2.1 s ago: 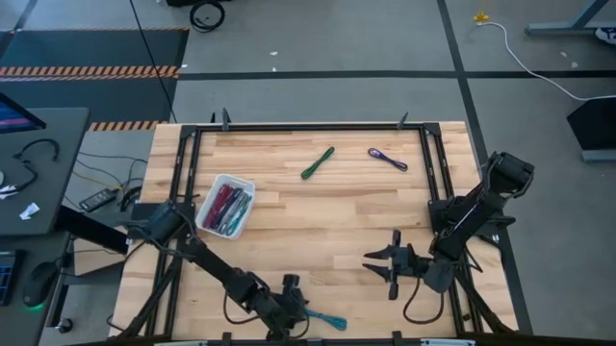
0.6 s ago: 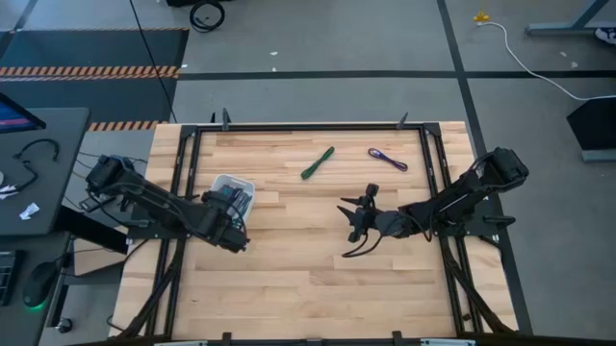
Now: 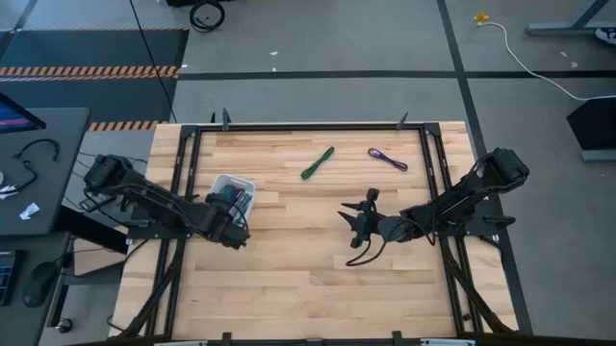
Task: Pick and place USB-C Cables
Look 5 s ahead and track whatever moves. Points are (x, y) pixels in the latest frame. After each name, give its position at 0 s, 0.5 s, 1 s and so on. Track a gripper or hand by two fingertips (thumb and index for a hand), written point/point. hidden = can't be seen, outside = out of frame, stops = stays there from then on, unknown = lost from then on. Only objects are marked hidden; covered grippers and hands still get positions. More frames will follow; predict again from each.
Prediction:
green bundled cable: (318, 163) (318, 163) (318, 163) (318, 163) (318, 163) (320, 164) (309, 167) (247, 198) (225, 204) stops
robot's left gripper: (213, 217)/(223, 221) (251, 181)/(264, 190) (309, 149)/(318, 158) (319, 147)/(331, 155) (308, 163)/(319, 172) (312, 171)/(315, 174) (300, 174)/(300, 175) (243, 205)/(244, 206) (220, 218)/(221, 219) (228, 217)/(229, 218) (230, 217)/(231, 218)
robot's right gripper: (338, 211)/(341, 204) (351, 224)/(352, 217) (363, 228)/(364, 221) (362, 225)/(363, 218) (361, 224)/(362, 218) (361, 224)/(362, 218) (361, 225)/(362, 219) (359, 216)/(361, 209) stops

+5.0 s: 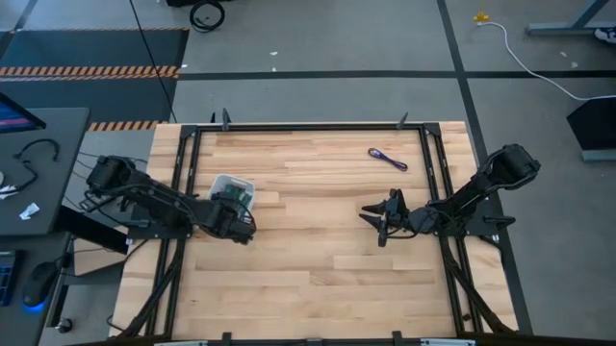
purple bundled cable: (388, 160) (388, 160) (388, 160) hidden hidden hidden hidden hidden (379, 164) (357, 175) (338, 185)
robot's left gripper: (230, 217)/(231, 218) (219, 219)/(230, 222) (228, 202)/(241, 207) (259, 195)/(267, 202) (292, 189)/(298, 196) (298, 189)/(304, 196) (298, 189)/(304, 196) (298, 192)/(304, 198) stops
robot's right gripper: (359, 214)/(361, 208) (359, 214)/(361, 208) (359, 218)/(360, 211) (357, 217)/(358, 211) (338, 224)/(339, 217) (363, 183)/(366, 177) (383, 164)/(389, 156) (382, 166)/(388, 155) (381, 172)/(382, 167) (355, 169)/(355, 169) (338, 187)/(338, 187)

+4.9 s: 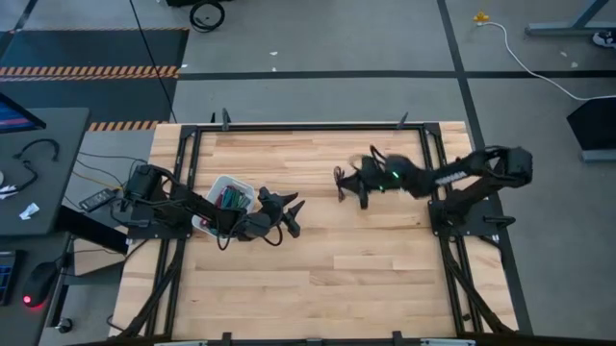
purple bundled cable: (340, 184) (329, 193) (319, 200) (315, 203) (311, 205) (239, 195) hidden (217, 208) (217, 209) hidden hidden
robot's left gripper: (299, 194)/(304, 201) (309, 204)/(313, 214) (313, 191)/(319, 209) (321, 197)/(324, 207) (314, 208)/(314, 209) (243, 205)/(244, 205) (220, 208)/(221, 209) (221, 212)/(223, 212) (216, 212)/(223, 215) (236, 191)/(246, 197) (262, 195)/(269, 202)
robot's right gripper: (336, 183)/(336, 183) (328, 195)/(328, 195) (315, 201)/(315, 200) (313, 203)/(313, 201) (317, 207)/(315, 199) (324, 206)/(320, 198) (321, 212)/(318, 203) (330, 236)/(325, 228) (358, 230)/(353, 222) (368, 232)/(366, 225) (381, 207)/(381, 206)

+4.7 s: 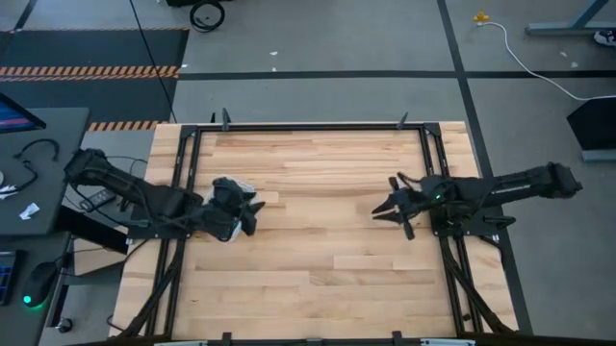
robot's left gripper: (256, 193)/(264, 201) (270, 193)/(275, 199) (257, 172)/(258, 172) (241, 195)/(241, 195) (240, 209)/(240, 211) stops
robot's right gripper: (372, 219)/(371, 214) (385, 204)/(385, 204) (387, 206)/(387, 206) (385, 200)/(385, 200) (385, 200)/(385, 200) (385, 199)/(385, 199) (385, 180)/(385, 180) stops

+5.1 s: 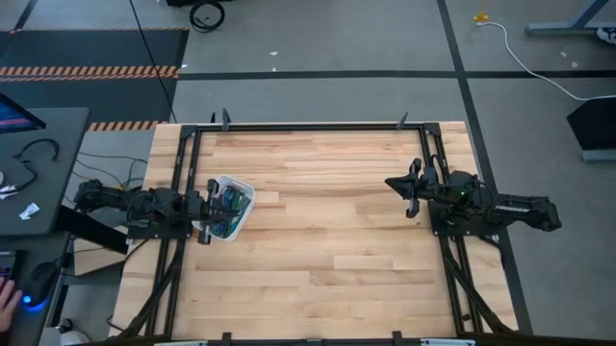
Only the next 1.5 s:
human hand: (0, 296)/(2, 278) (0, 284)/(8, 265) (1, 283)/(23, 262) (2, 283)/(24, 262)

